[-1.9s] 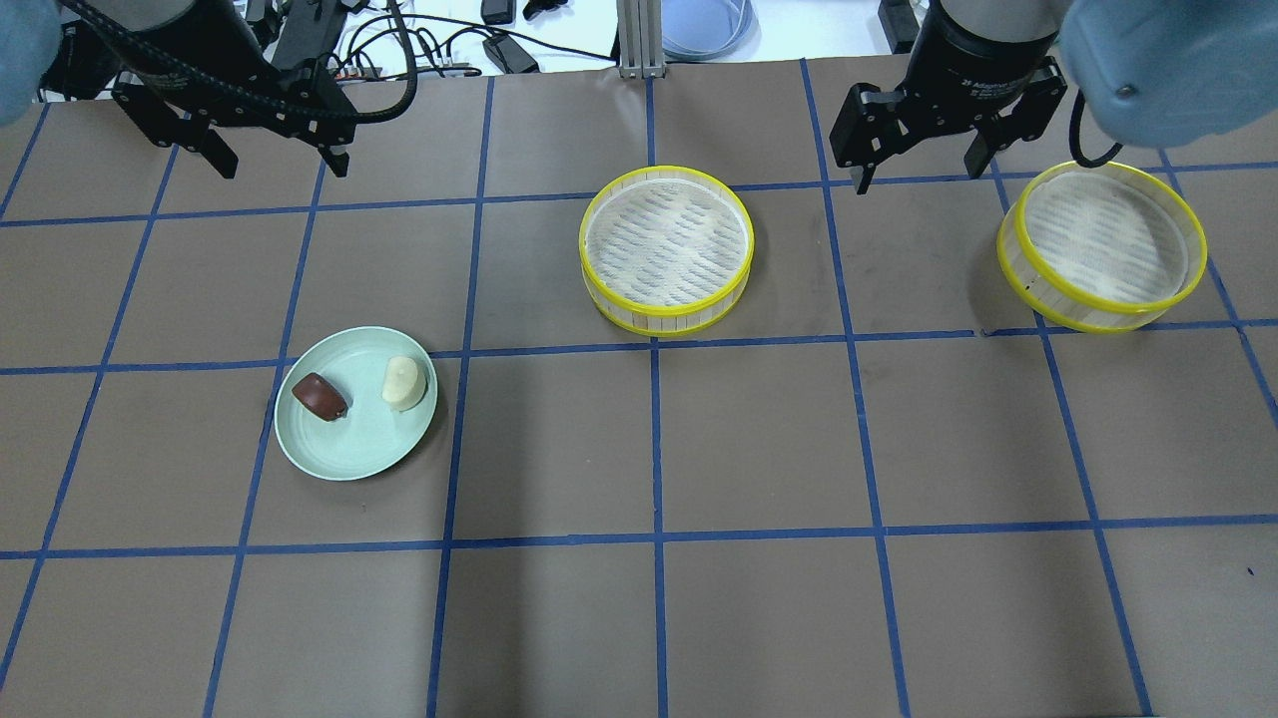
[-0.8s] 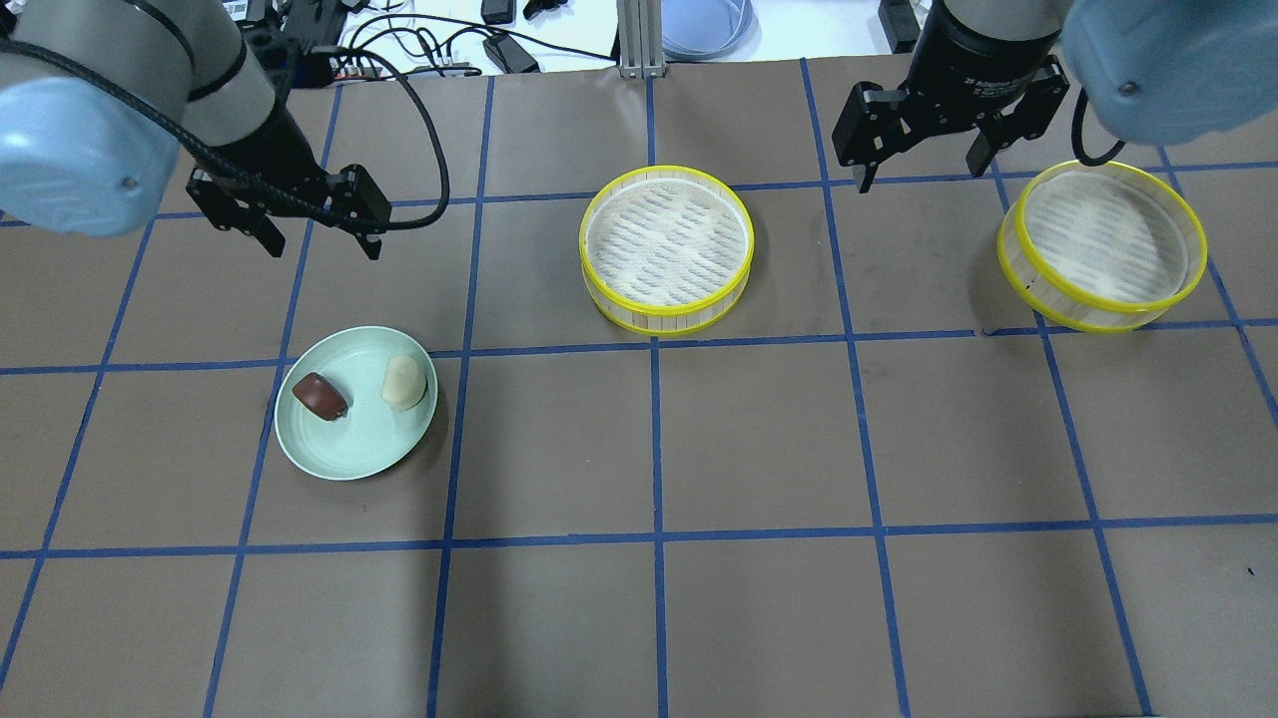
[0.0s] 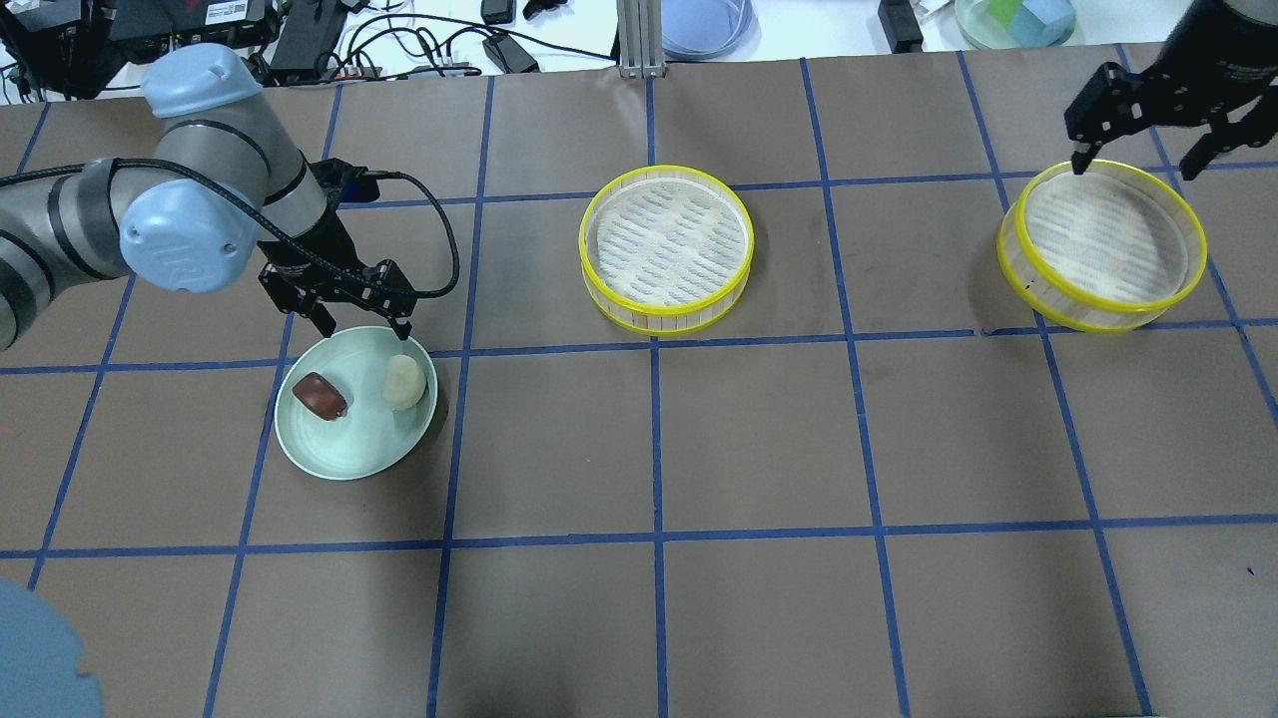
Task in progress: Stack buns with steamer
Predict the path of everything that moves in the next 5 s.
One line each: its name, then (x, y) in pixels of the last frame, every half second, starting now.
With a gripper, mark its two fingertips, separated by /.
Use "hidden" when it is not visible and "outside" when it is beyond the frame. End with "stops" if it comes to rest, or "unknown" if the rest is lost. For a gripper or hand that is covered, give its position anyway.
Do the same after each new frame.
white bun: (403, 383) (402, 383) (395, 381) (386, 349) (396, 292) (508, 243) (599, 221) (622, 245) (633, 257) stops
yellow-rimmed steamer basket: (1100, 245) (1100, 245) (1100, 245) (1100, 245) (1100, 246) (1103, 249) (1107, 245) (1110, 216) (1059, 191) (952, 169) (815, 169)
robot's left gripper: (335, 334)/(405, 335) (358, 364)/(421, 365) (380, 389)/(417, 389) (386, 355)/(393, 355) (397, 276)/(405, 275) (503, 217)/(508, 215) (603, 219)/(608, 217) (624, 246)/(639, 239) (601, 250)/(653, 223) (527, 213)/(592, 184) (371, 230)/(447, 215)
robot's right gripper: (1077, 168)/(1178, 173) (1165, 178)/(1254, 179) (1174, 201)/(1255, 195) (1171, 230)/(1246, 224) (1168, 245)/(1230, 241) (1180, 250)/(1201, 248) (1194, 237)/(1200, 237) (1216, 206)/(1223, 206) (1164, 173)/(1171, 172) (1065, 159)/(1073, 158) (915, 165)/(922, 166)

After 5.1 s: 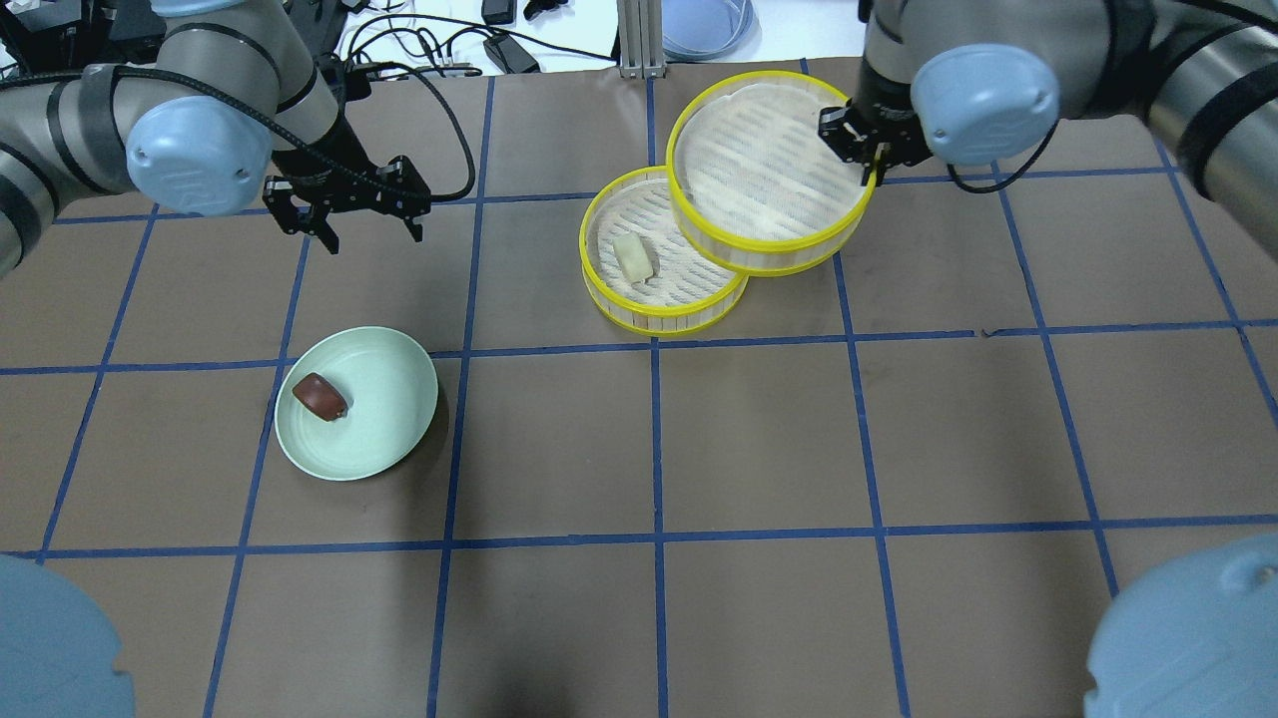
brown bun: (319, 397) (319, 397) (319, 397) (319, 397) (326, 400) (324, 375) (374, 296) (448, 200) (544, 176) (607, 196) (611, 215)
yellow-rimmed steamer basket: (771, 174) (697, 197) (675, 214) (667, 221) stops
robot's left gripper: (342, 250)/(418, 238) (287, 343)/(362, 337) (296, 385)/(368, 380) (296, 405)/(363, 402) (322, 400)/(343, 399) (321, 372)/(332, 371) (337, 297)/(344, 295) (451, 203)/(457, 199) (580, 174)/(585, 168) (618, 206)/(624, 200) (596, 223)/(641, 175)
robot's right gripper: (869, 179)/(877, 179) (786, 213)/(793, 214) (764, 230)/(770, 231) (754, 240)/(761, 241) (749, 243)/(756, 245) (743, 239)/(760, 243) (724, 211)/(795, 226) (827, 175)/(922, 179) (931, 158)/(1041, 145) (902, 171)/(1010, 163) (849, 173)/(956, 169)

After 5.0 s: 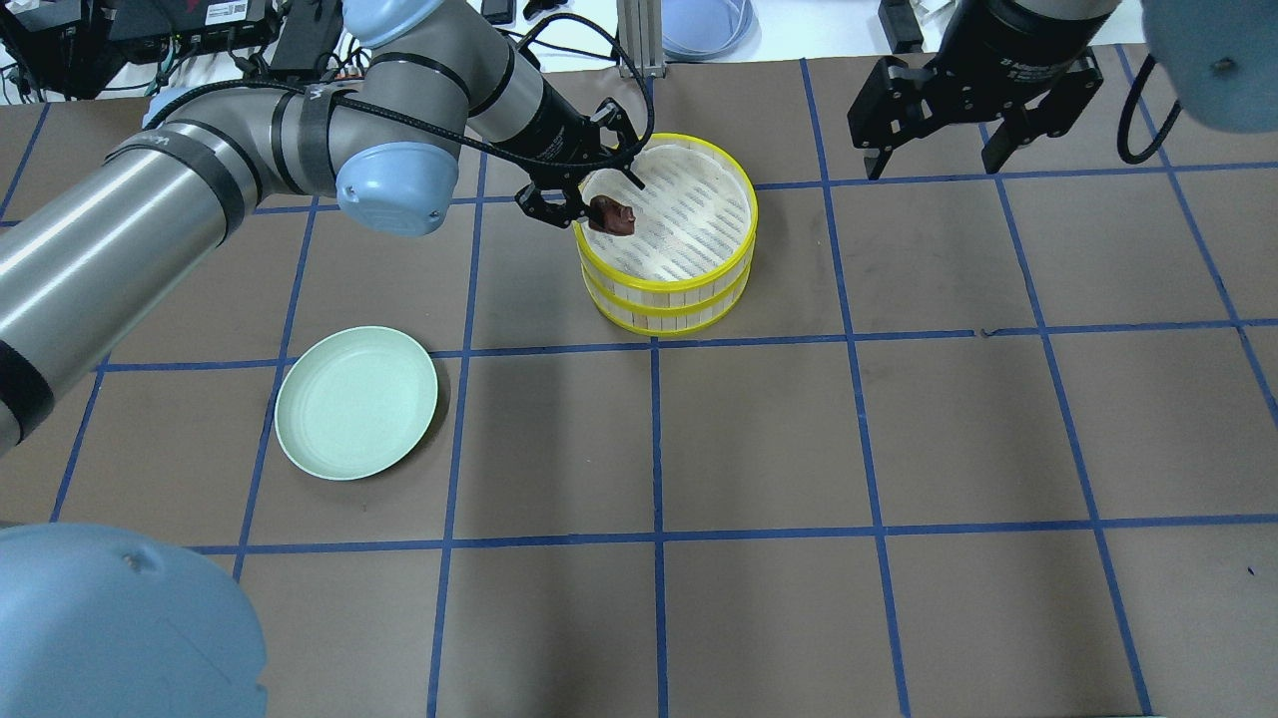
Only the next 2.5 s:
brown bun: (611, 215) (643, 228) stops
robot's left gripper: (596, 223)/(641, 175) (547, 214)/(610, 167) (407, 206)/(486, 188) (284, 192)/(379, 182) (263, 193)/(366, 178) (261, 208)/(364, 191)
robot's right gripper: (849, 173)/(956, 169) (832, 173)/(937, 172) (842, 169)/(949, 166) (866, 180)/(974, 172) stops

